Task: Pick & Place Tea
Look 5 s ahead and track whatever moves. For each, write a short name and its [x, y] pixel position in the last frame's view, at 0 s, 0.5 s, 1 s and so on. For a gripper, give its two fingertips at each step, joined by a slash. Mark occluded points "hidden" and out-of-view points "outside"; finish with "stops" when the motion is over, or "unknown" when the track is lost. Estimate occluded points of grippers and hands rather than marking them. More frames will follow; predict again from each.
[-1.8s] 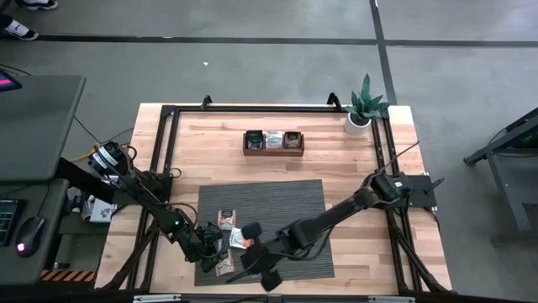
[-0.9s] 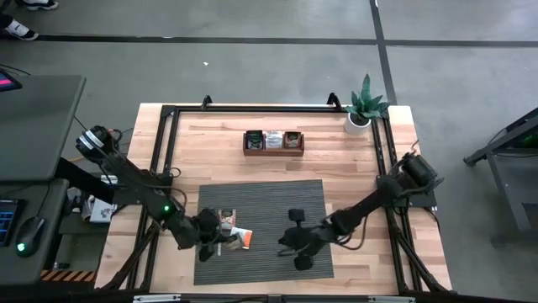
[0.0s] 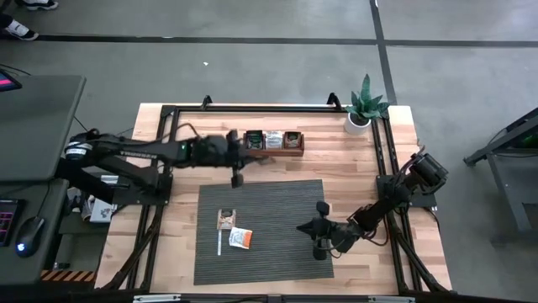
beige tea packet: [265, 160] [285, 136] [289, 136] [292, 137] stops
robot's left gripper: [258, 160]/[258, 160] [282, 134]/[282, 134] [292, 137]/[292, 137] [290, 132]/[290, 132] [289, 136]/[289, 136] [289, 136]/[289, 137] [287, 132]/[287, 137] [274, 145]/[274, 145] [269, 156]/[269, 156] [250, 170]/[250, 170] [237, 200]/[237, 200]
robot's right gripper: [297, 230]/[297, 229] [297, 230]/[297, 229] [297, 229]/[297, 228] [295, 226]/[295, 226] [295, 226]/[295, 226] [295, 226]/[295, 226] [295, 226]/[295, 226] [295, 226]/[295, 226] [295, 227]/[296, 226] [295, 227]/[295, 226] [281, 232]/[281, 232]

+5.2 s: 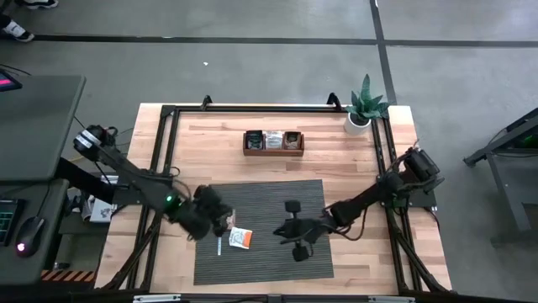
robot's left gripper: [232, 207]/[232, 207] [231, 225]/[231, 225] [234, 232]/[234, 232] [233, 232]/[233, 232] [233, 232]/[233, 232] [233, 232]/[233, 232] [231, 236]/[231, 236] [227, 236]/[231, 237] [230, 235]/[237, 237] stops
robot's right gripper: [274, 234]/[274, 233] [255, 247]/[255, 247] [248, 246]/[248, 246] stops

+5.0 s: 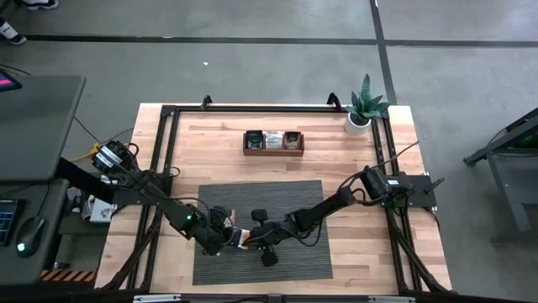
white and orange tea packet: [239, 238] [239, 238] [242, 239] [247, 220] [256, 187] [266, 156] [272, 137] hidden hidden hidden [269, 141]
robot's left gripper: [233, 237]/[239, 238] [235, 238]/[235, 238] [236, 237]/[236, 237] [240, 226]/[240, 226] [252, 179]/[252, 179] [267, 141]/[267, 141] [270, 133]/[270, 133] [270, 137]/[270, 137] [272, 141]/[272, 141] [268, 139]/[268, 140] [273, 125]/[273, 135]
robot's right gripper: [248, 243]/[248, 243] [248, 243]/[248, 243] [247, 244]/[247, 244] [275, 237]/[275, 237] [295, 229]/[295, 229] [296, 225]/[296, 225] stops

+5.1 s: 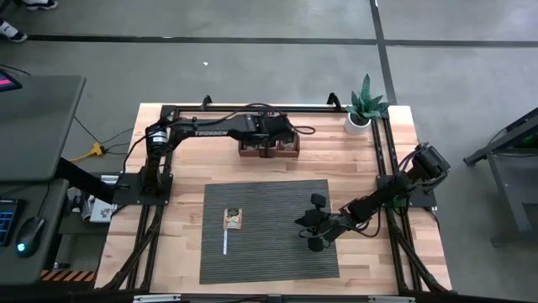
robot's left gripper: [272, 124]/[272, 134] [258, 126]/[259, 137] [241, 142]/[245, 152] [231, 185]/[235, 195] [227, 208]/[232, 216] [229, 219]/[230, 220] [231, 223]/[231, 223] [233, 226]/[233, 226] [234, 227]/[234, 227] [233, 225]/[233, 225] [234, 221]/[234, 221]
robot's right gripper: [295, 223]/[295, 223] [295, 223]/[295, 223] [296, 224]/[296, 224] [295, 223]/[295, 223] [287, 218]/[287, 218] [283, 211]/[283, 211] [282, 210]/[282, 210] [282, 210]/[282, 210] [276, 213]/[276, 213] [260, 207]/[260, 207] [256, 204]/[256, 201]

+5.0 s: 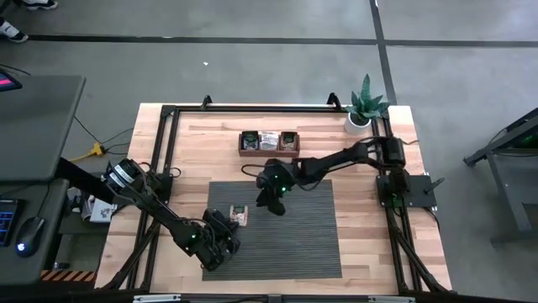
beige tea packet: [238, 215] [238, 215] [238, 215] [238, 215] [238, 215] [239, 215] [240, 212] [246, 200] hidden hidden hidden
robot's right gripper: [257, 205]/[256, 201] [250, 210]/[250, 203] [243, 214]/[243, 207] [240, 220]/[240, 213] [241, 224]/[241, 217] [239, 218]/[239, 217] [239, 216]/[239, 216] [248, 197]/[248, 197] [272, 175]/[272, 175] [286, 168]/[286, 168] [291, 160]/[291, 160]

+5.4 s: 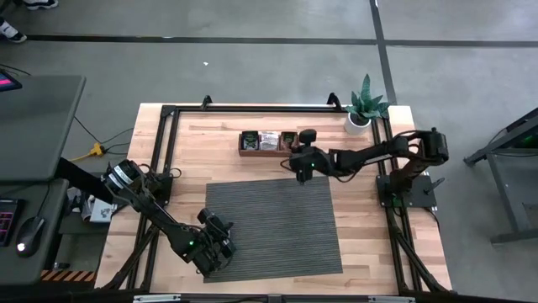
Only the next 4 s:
beige tea packet: [293, 151] [292, 148] [290, 145] stops
robot's left gripper: [233, 224]/[233, 224] [233, 224]/[233, 224] [233, 224]/[233, 224] [233, 224]/[233, 224] [233, 224]/[233, 224] [234, 223]/[234, 223] [233, 209]/[233, 209] [244, 194]/[244, 194] [234, 167]/[234, 167]
robot's right gripper: [289, 150]/[289, 150] [289, 147]/[289, 147] [290, 146]/[290, 145] [291, 148]/[291, 144] [292, 147]/[292, 139] [294, 149]/[295, 142] [306, 153]/[306, 153] [311, 165]/[311, 165] [322, 162]/[322, 162]

